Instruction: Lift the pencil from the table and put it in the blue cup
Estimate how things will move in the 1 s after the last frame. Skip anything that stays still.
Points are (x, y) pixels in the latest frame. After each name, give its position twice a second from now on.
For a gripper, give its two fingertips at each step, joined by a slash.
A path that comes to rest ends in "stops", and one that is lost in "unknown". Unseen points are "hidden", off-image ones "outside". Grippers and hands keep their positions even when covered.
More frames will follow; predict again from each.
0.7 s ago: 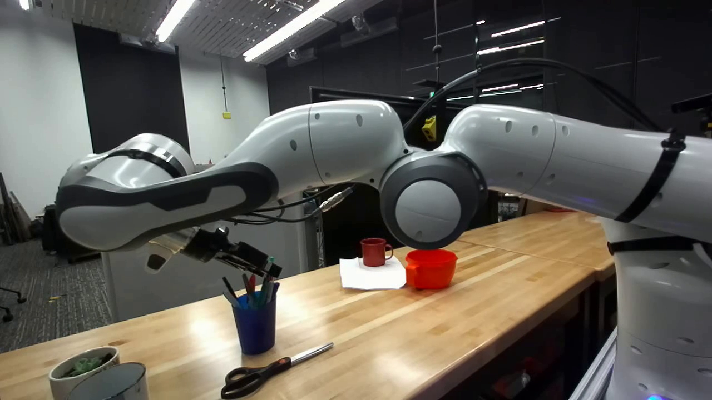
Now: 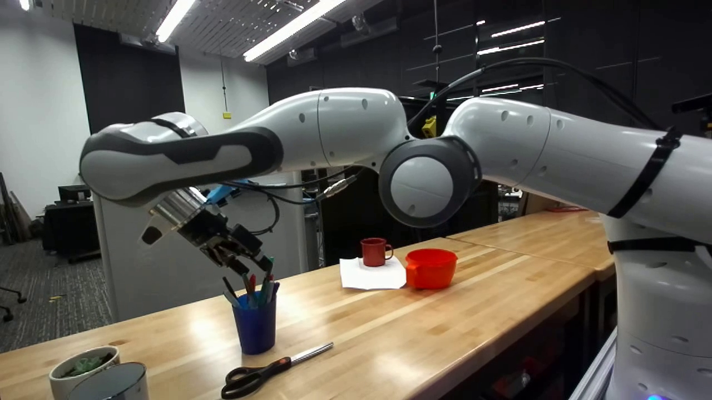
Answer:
gripper: (248, 273)/(269, 267) (237, 251)/(258, 246) (227, 237)/(245, 236)

